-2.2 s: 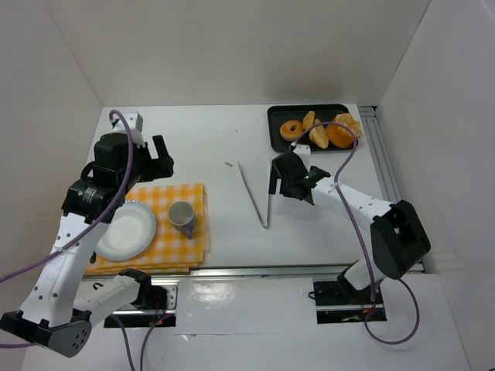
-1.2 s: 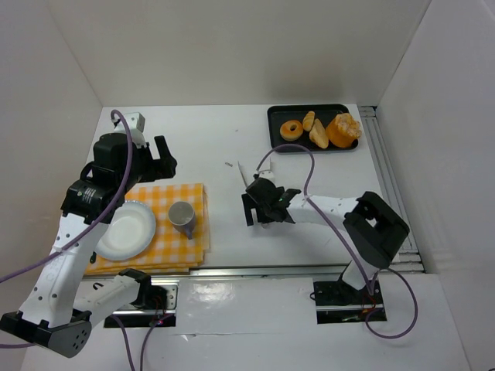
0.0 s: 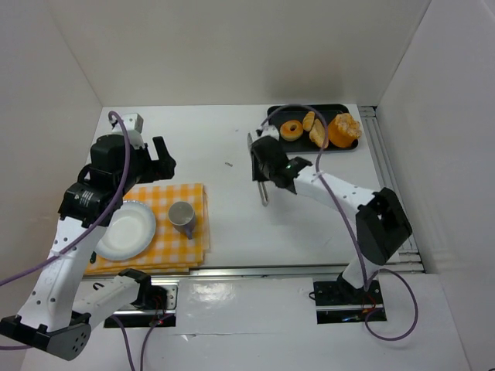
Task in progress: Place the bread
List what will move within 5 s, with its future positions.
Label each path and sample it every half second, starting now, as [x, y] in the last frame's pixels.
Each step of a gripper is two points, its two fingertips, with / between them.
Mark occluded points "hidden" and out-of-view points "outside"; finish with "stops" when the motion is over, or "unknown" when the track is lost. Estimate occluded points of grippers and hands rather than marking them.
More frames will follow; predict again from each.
metal tongs: [258, 170] [299, 138] [303, 143] [304, 143] [307, 142] [308, 141] [305, 142] [303, 141] [303, 138] [286, 139] [193, 161]
orange bagel: [292, 130] [292, 130] [292, 130] [291, 129] [290, 129] [289, 128] [289, 128] [287, 129] [283, 128] [263, 128] [157, 157]
small oval bread piece: [309, 121] [309, 121] [309, 121] [309, 121] [309, 121] [309, 121] [308, 120] [305, 118] [301, 117] [297, 118] [295, 118]
robot's left gripper: [144, 163]/[174, 160] [144, 164]/[174, 161] [143, 164]/[173, 161] [143, 164]/[173, 161] [145, 164]/[174, 161] [145, 164]/[175, 161] [145, 164]/[175, 161] [145, 164]/[175, 161] [145, 164]/[174, 161] [141, 162]/[172, 159] [133, 150]/[164, 145]
robot's right gripper: [255, 171]/[262, 171] [295, 141]/[306, 144] [296, 142]/[306, 148] [298, 145]/[308, 152] [302, 146]/[310, 154] [301, 141]/[310, 151] [299, 140]/[307, 148] [298, 144]/[303, 149] [300, 134]/[304, 137] [287, 137]/[291, 140] [174, 167]/[178, 165]

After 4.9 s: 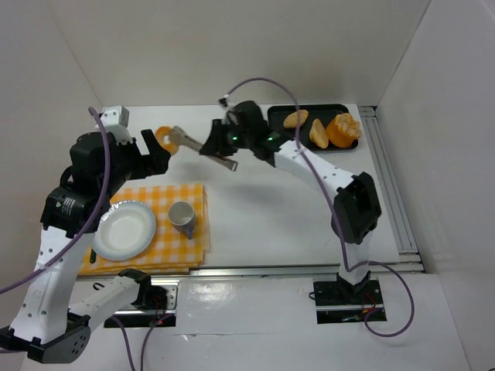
metal tongs: [203, 149] [160, 202] [158, 204] [201, 158] [298, 136] [313, 136] [313, 138] [292, 139] [207, 157] [149, 221] [150, 234]
orange bagel: [166, 141] [126, 210] [125, 219] stops
large bread slice: [319, 134] [319, 134] [319, 134] [319, 134] hidden hidden hidden [287, 123] [184, 137] [117, 213] [116, 225]
robot's left gripper: [137, 156]/[168, 152] [121, 144]/[153, 138] [120, 146]/[153, 139] [118, 144]/[151, 137] [153, 164]/[182, 161] [158, 163]/[187, 161] [159, 164]/[187, 162] [155, 161]/[183, 159] [129, 147]/[160, 141] [109, 139]/[141, 131] [111, 142]/[143, 133]
robot's right gripper: [201, 152]/[205, 151] [161, 208]/[165, 206] [155, 212]/[165, 207] [193, 164]/[204, 161] [292, 135]/[303, 140] [307, 137]/[320, 141] [310, 146]/[317, 147] [301, 136]/[303, 136] [200, 154]/[202, 154] [151, 221]/[152, 220] [151, 237]/[152, 235]

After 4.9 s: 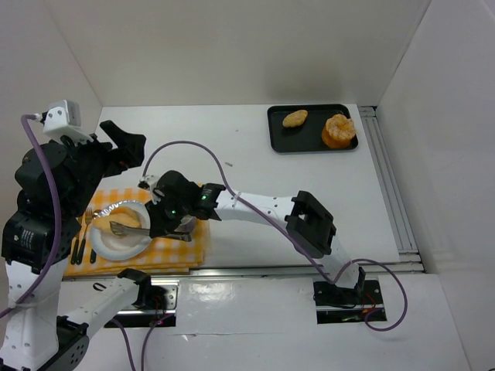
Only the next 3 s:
metal tongs: [150, 233] [148, 242] [148, 241] [180, 209] [218, 178] [260, 191] [273, 195]
large bread slice: [116, 223] [115, 239] stops
robot's left gripper: [111, 142]/[143, 133] [109, 143]/[142, 135] [105, 145]/[138, 136] [110, 143]/[142, 134] [124, 141]/[156, 134] [148, 148]/[178, 143] [151, 153]/[181, 149]
robot's right gripper: [151, 235]/[153, 234] [149, 245]/[151, 243] [148, 245]/[156, 236] [162, 207]/[175, 197] [219, 176]/[234, 172] [245, 183]/[261, 182] [267, 169]/[292, 174]

